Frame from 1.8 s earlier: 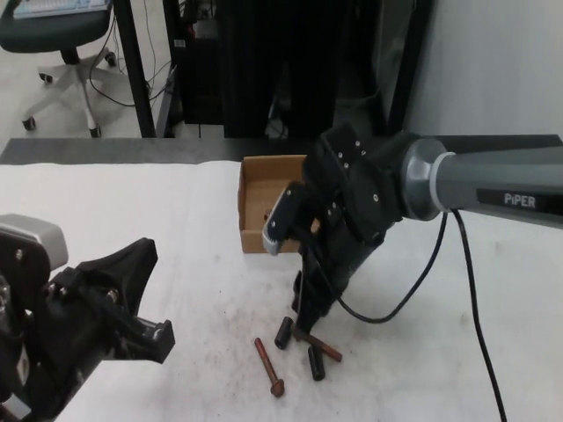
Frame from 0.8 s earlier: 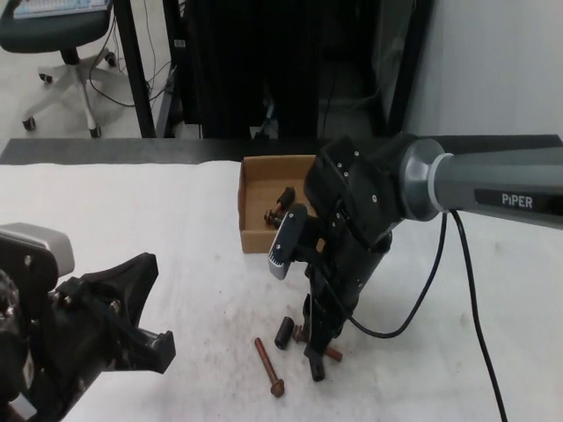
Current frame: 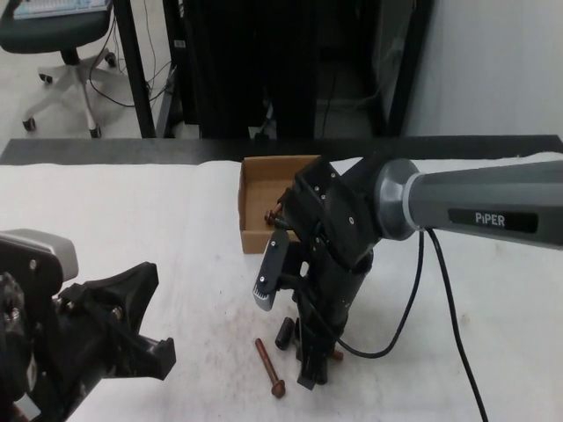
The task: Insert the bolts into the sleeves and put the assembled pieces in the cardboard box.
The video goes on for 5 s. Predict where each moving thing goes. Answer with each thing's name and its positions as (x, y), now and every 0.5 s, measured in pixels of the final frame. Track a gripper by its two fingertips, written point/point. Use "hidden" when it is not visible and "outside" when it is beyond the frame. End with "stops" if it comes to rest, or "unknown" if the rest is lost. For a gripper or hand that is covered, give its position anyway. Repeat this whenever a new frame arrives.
rusty bolt: (318, 345) (319, 345) (319, 345) (322, 339) (334, 313) (379, 229) (452, 126) (474, 109) (471, 117) (469, 121) (469, 121)
left gripper: (147, 263)/(157, 270) (147, 263)/(157, 270) (147, 263)/(157, 270) (148, 261)/(158, 269) (155, 253)/(164, 262) (197, 256)/(202, 268) (281, 258)/(291, 262) (297, 274)/(315, 279) (281, 300)/(300, 310) (271, 320)/(292, 329) (277, 331)/(297, 341)
right gripper: (298, 336)/(301, 359) (304, 337)/(306, 361) (304, 337)/(304, 356) (305, 331)/(305, 345) (315, 301)/(315, 314) (357, 215)/(356, 230) (428, 110)/(429, 127) (450, 87)/(454, 106) (449, 89)/(453, 109) stops

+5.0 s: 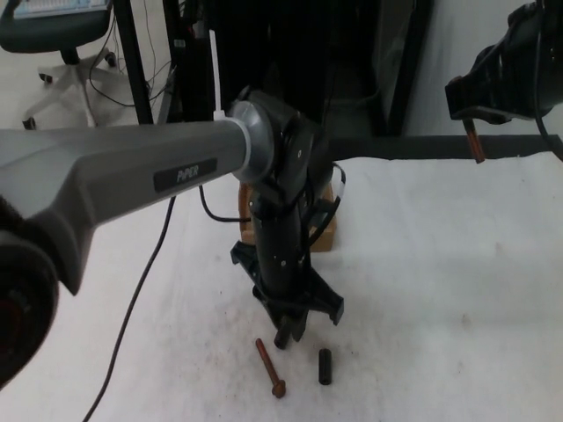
rusty bolt: (469, 121) (469, 121) (470, 128) (471, 130) (471, 130) (471, 132) (486, 116) hidden hidden (277, 52) (261, 68)
black sleeve: (283, 332) (283, 332) (283, 332) (283, 333) (284, 334) (296, 332) (336, 182) (369, 121) (334, 126) (296, 144) (282, 169)
left gripper: (277, 331)/(297, 341) (275, 338)/(295, 347) (275, 337)/(294, 347) (271, 341)/(291, 352) (274, 345)/(290, 352) (289, 343)/(301, 346) (329, 185)/(344, 188) (367, 112)/(376, 128) (332, 114)/(342, 134) (292, 132)/(304, 152) (278, 156)/(287, 177)
right gripper: (449, 89)/(452, 111) (449, 89)/(452, 111) (449, 94)/(453, 117) (449, 97)/(453, 120) (449, 97)/(453, 120) (449, 100)/(454, 122) (472, 77)/(472, 100) outside outside (273, 14)/(270, 31) (252, 28)/(248, 47)

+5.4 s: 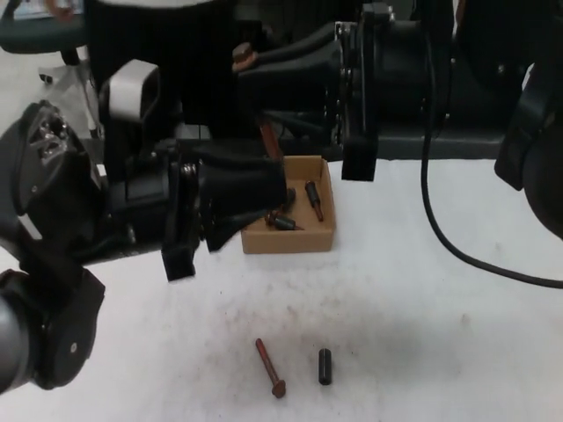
rusty bolt: (260, 105) (261, 100) (262, 94) (263, 89) (266, 102) (279, 146) (291, 131) (288, 151) (288, 198) (292, 212) (297, 217)
black sleeve: (279, 181) (278, 164) (277, 147) (275, 129) (274, 128) (278, 136) (291, 120) (290, 141) (290, 190) (296, 207) (304, 215)
left gripper: (274, 169)/(283, 189) (272, 151)/(283, 172) (270, 134)/(283, 155) (268, 116)/(283, 138) (268, 114)/(283, 136) (274, 122)/(288, 144) (288, 110)/(298, 126) (285, 140)/(297, 149) (282, 196)/(297, 198) (277, 195)/(296, 198) (270, 181)/(295, 186)
right gripper: (245, 69)/(242, 91) (247, 64)/(244, 86) (250, 58)/(246, 80) (252, 53)/(248, 74) (250, 50)/(245, 75) (247, 28)/(241, 63) (369, 0)/(368, 13) (376, 18)/(373, 37) (383, 37)/(378, 60) (383, 41)/(377, 65) (383, 44)/(377, 69)

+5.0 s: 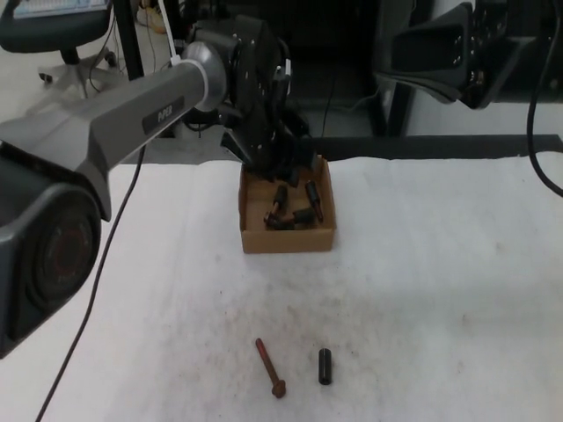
rusty bolt: (297, 217) (292, 211) (289, 209) stops
black sleeve: (304, 215) (298, 208) (294, 205) stops
left gripper: (270, 181)/(295, 186) (244, 150)/(254, 154) (214, 200)/(221, 210) (200, 329)/(216, 327) (225, 381)/(253, 369) (255, 390)/(284, 372) (269, 373)/(291, 353) (278, 369)/(298, 351) (257, 363)/(274, 353) (252, 362)/(267, 355) (255, 371)/(270, 362)
right gripper: (383, 44)/(377, 69) (380, 57)/(376, 90) (375, 193)/(378, 216) (378, 264)/(383, 280) (379, 279)/(386, 296) (378, 282)/(385, 300) (379, 290)/(386, 309) stops

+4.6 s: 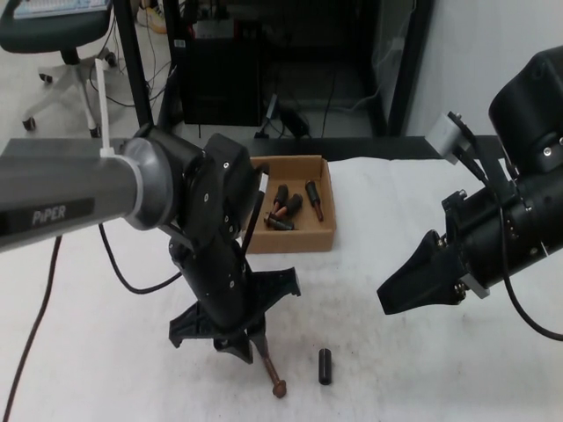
rusty bolt: (271, 368) (271, 368) (261, 369) (251, 369) (241, 369) (237, 361) (237, 356) (247, 363) stops
left gripper: (252, 362)/(267, 355) (256, 373)/(271, 364) (250, 369)/(264, 365) (244, 366)/(256, 365) (238, 362)/(249, 366) (236, 356)/(245, 362) (236, 351)/(244, 360) (227, 345)/(239, 356) (160, 305)/(172, 314) (94, 264)/(105, 272) (40, 236)/(51, 243)
right gripper: (378, 292)/(385, 311) (378, 292)/(385, 311) (378, 292)/(385, 311) (378, 292)/(385, 311) (378, 292)/(385, 311) (378, 292)/(385, 311) (378, 292)/(385, 311) (370, 293)/(376, 313) (329, 299)/(332, 323) (288, 305)/(287, 333) (254, 313)/(251, 345)

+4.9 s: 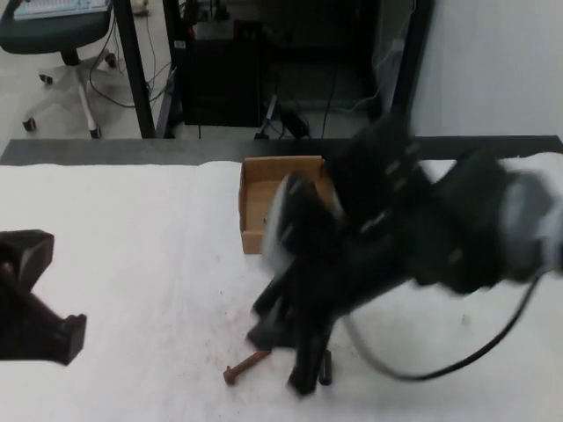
left gripper: (40, 232)/(52, 239) (37, 251)/(49, 258) (34, 270)/(46, 277) (32, 285)/(43, 293) (32, 287)/(43, 295) (32, 287)/(43, 295) (32, 287)/(43, 295) (32, 287)/(43, 295) (32, 287)/(43, 295) (32, 287)/(43, 295) (48, 293)/(59, 302)
right gripper: (255, 309)/(252, 341) (251, 330)/(251, 360) (248, 350)/(250, 378) (246, 364)/(252, 391) (248, 348)/(255, 373) (228, 319)/(233, 343) (233, 340)/(238, 364) (234, 348)/(239, 371) (234, 360)/(238, 379) (234, 366)/(237, 379) (226, 302)/(229, 315)

